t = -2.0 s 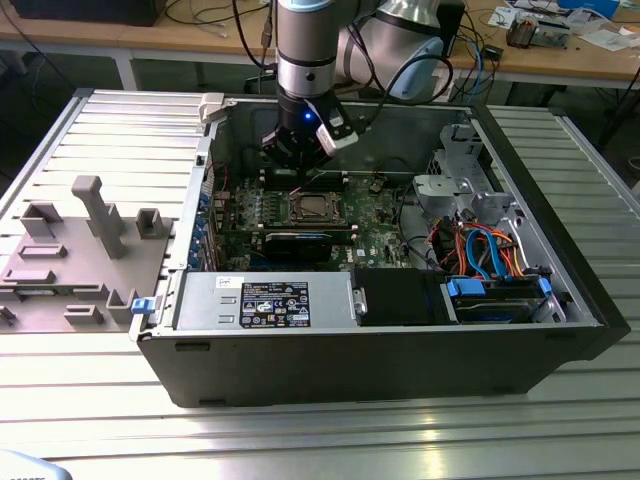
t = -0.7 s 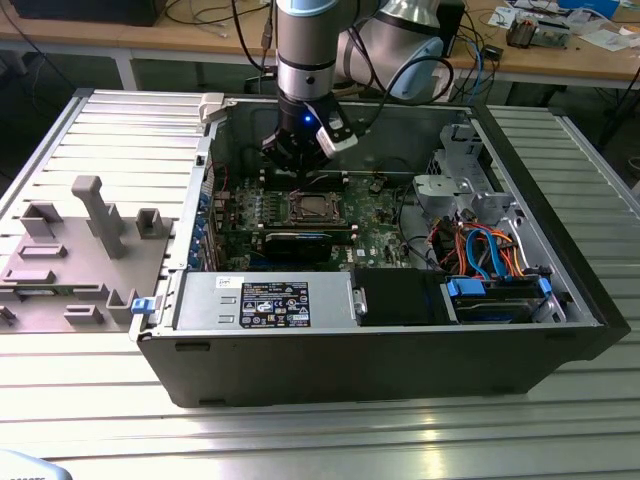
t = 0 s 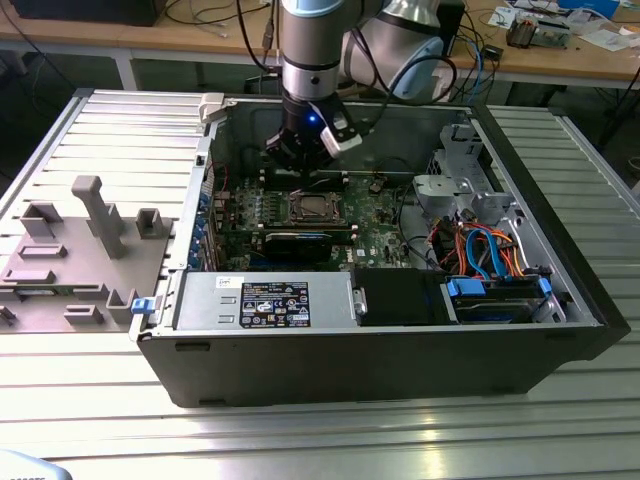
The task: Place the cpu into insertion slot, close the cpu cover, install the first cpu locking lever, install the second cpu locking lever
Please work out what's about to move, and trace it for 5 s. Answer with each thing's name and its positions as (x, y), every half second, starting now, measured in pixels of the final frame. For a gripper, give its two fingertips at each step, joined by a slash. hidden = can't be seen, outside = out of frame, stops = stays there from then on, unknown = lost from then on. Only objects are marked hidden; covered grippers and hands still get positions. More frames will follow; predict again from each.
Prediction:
gripper: (302, 186)/(302, 186) (308, 187)/(308, 187) (310, 187)/(310, 187) (312, 189)/(312, 189) (315, 191)/(315, 191) stops

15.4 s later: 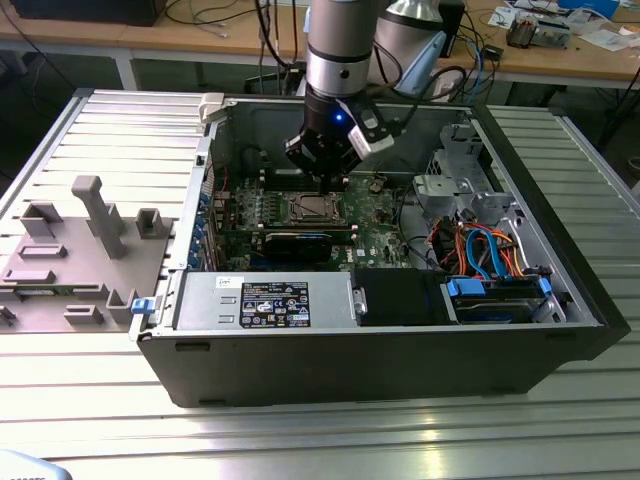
gripper: (323, 192)/(323, 192) (324, 195)/(323, 195) (324, 198)/(324, 198) (324, 201)/(324, 201) (324, 202)/(324, 202) (324, 204)/(324, 204) (325, 207)/(324, 207) (323, 212)/(323, 212) (316, 215)/(316, 215) (309, 218)/(309, 218) (306, 221)/(305, 221)

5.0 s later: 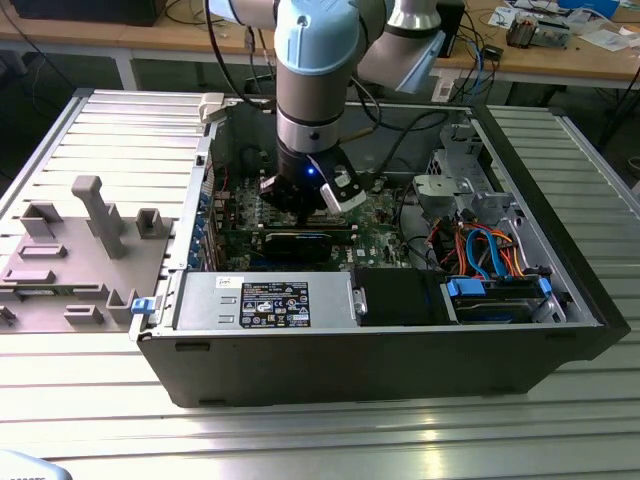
gripper: (306, 221)/(305, 221) (298, 225)/(297, 225) (295, 224)/(294, 224) (293, 223)/(292, 223) (290, 223)/(289, 223) stops

